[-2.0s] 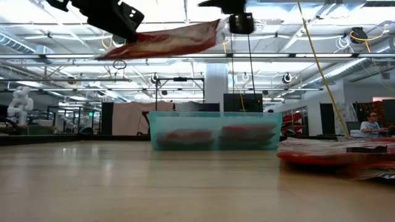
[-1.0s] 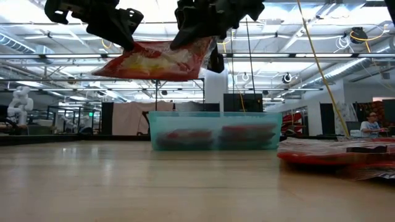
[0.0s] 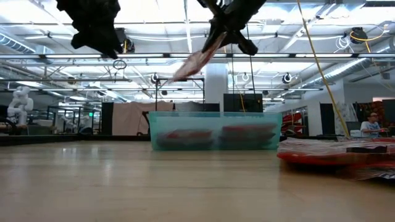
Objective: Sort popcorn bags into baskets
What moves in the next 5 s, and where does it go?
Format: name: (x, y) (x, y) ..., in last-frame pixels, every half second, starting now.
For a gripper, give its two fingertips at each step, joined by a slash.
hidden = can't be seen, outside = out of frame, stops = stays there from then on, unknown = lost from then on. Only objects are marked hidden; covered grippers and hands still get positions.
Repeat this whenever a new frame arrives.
red popcorn bag: (196, 60) (187, 70) (186, 88) (185, 104) (183, 111) (183, 118) (188, 129) stops
robot's left gripper: (117, 59)/(122, 54) (113, 64)/(116, 61) (125, 79)/(128, 76) (136, 80)/(139, 77) (136, 80)/(139, 77) (134, 81)/(138, 78) (133, 82)/(136, 79) (133, 82)/(136, 79) (131, 80)/(134, 77) stops
robot's right gripper: (203, 53)/(204, 54) (195, 66)/(195, 67) (199, 94)/(199, 95) (195, 99)/(196, 100) (193, 98)/(198, 104) (193, 101)/(203, 110) (202, 97)/(211, 105) (191, 87)/(192, 87) (186, 124)/(186, 124) (172, 128)/(172, 128) (210, 73)/(210, 73)

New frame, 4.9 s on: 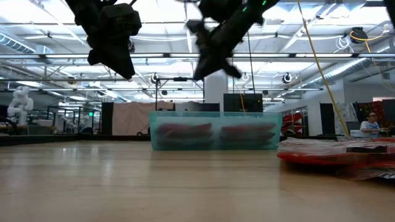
red popcorn bag: (336, 155) (336, 155) (336, 155) (336, 155) (336, 155) (336, 155) (330, 147) (319, 134) (308, 120) (273, 99) (232, 77)
robot's left gripper: (131, 79)/(134, 76) (119, 85)/(122, 82) (133, 65)/(137, 58) (186, 35)/(191, 22) (258, 69)/(265, 58) (282, 121)/(292, 112) (267, 132)/(276, 127) (221, 89)/(229, 82) (209, 100)/(227, 83) (244, 112)/(256, 90) (256, 74)/(257, 71)
robot's right gripper: (195, 81)/(195, 81) (264, 48)/(264, 49) (330, 75)/(339, 84) (377, 121)/outside (358, 133)/(380, 153) (342, 131)/(361, 150) (334, 138)/(340, 145) (307, 95)/(307, 95) (302, 56)/(302, 56) (302, 54)/(302, 54) (300, 48)/(300, 48)

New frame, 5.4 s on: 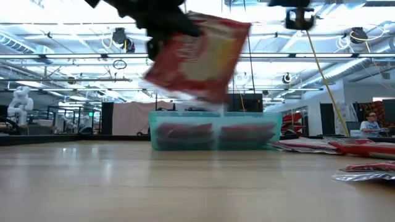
red popcorn bag: (199, 59) (163, 55) (165, 59) (181, 64) (217, 23) hidden hidden hidden hidden hidden (196, 1)
robot's left gripper: (198, 39)/(198, 36) (168, 35)/(167, 33) (168, 38)/(167, 36) (170, 40)/(171, 30) (146, 37)/(156, 18) outside outside outside outside outside outside
robot's right gripper: outside/(268, 5) (196, 4)/(199, 22) (186, 23)/(188, 37) (198, 37)/(198, 39) (229, 8)/(230, 9) outside outside outside outside outside outside

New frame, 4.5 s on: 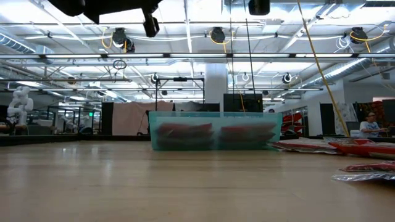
red popcorn bag: hidden (196, 1) (216, 20) (234, 61) (238, 84) (242, 107) (248, 113) (248, 125) stops
robot's left gripper: outside outside (181, 20)/outside (178, 33)/(181, 13) (162, 38)/(164, 22) (158, 39)/(159, 24) (157, 43)/(159, 28) (157, 46)/(161, 32) (152, 54)/(158, 40) (166, 53)/(175, 37) (180, 46)/(188, 27)
robot's right gripper: outside outside (239, 18)/(240, 19) (244, 51)/(244, 52) (238, 81)/(239, 81) (249, 97)/(250, 97) (256, 102)/(261, 105) (242, 92)/(251, 100) (277, 88)/(283, 93) (309, 114)/(319, 120) (323, 132)/(333, 142)

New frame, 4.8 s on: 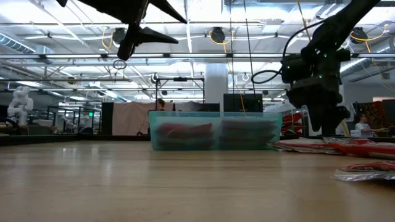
red popcorn bag: (307, 146) (308, 131) (310, 116) (311, 102) (325, 100) (333, 101) (336, 103) (289, 88) (216, 53) (157, 45) (156, 30)
robot's left gripper: (179, 42)/(187, 24) (180, 48)/(188, 30) (181, 52)/(189, 35) (183, 51)/(191, 34) (203, 47)/(213, 24) (275, 74)/(287, 53) (301, 96)/(308, 84) (277, 65)/(277, 63) (212, 31)/(212, 30) (163, 32)/(162, 31) (158, 18)/(157, 16)
robot's right gripper: (316, 129)/(325, 137) (339, 142)/(346, 149) (340, 128)/(340, 128) (318, 54)/(318, 54) (333, 45)/(333, 45) (345, 45)/(345, 45) (348, 50)/(348, 50) (328, 40)/(328, 40) outside/(262, 14) (184, 3)/(191, 22) (171, 16)/(171, 17)

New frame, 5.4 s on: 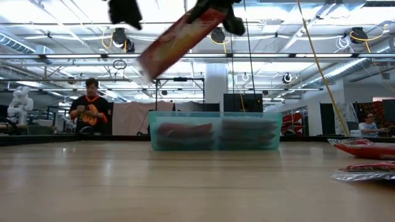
red popcorn bag: (180, 42) (188, 1) hidden hidden hidden hidden hidden (199, 29) (204, 65) (193, 94) (180, 114)
robot's left gripper: (141, 29)/(142, 20) (147, 10)/outside outside outside outside outside (174, 1)/outside (172, 24)/(174, 9) (146, 66)/(155, 49) (140, 69)/(147, 57) (129, 75)/(136, 64)
robot's right gripper: (189, 22)/(190, 23) outside outside outside outside outside/(223, 1) outside/(204, 1) (211, 27)/(211, 28) (217, 60)/(217, 60) (204, 85)/(204, 85) (192, 106)/(192, 106)

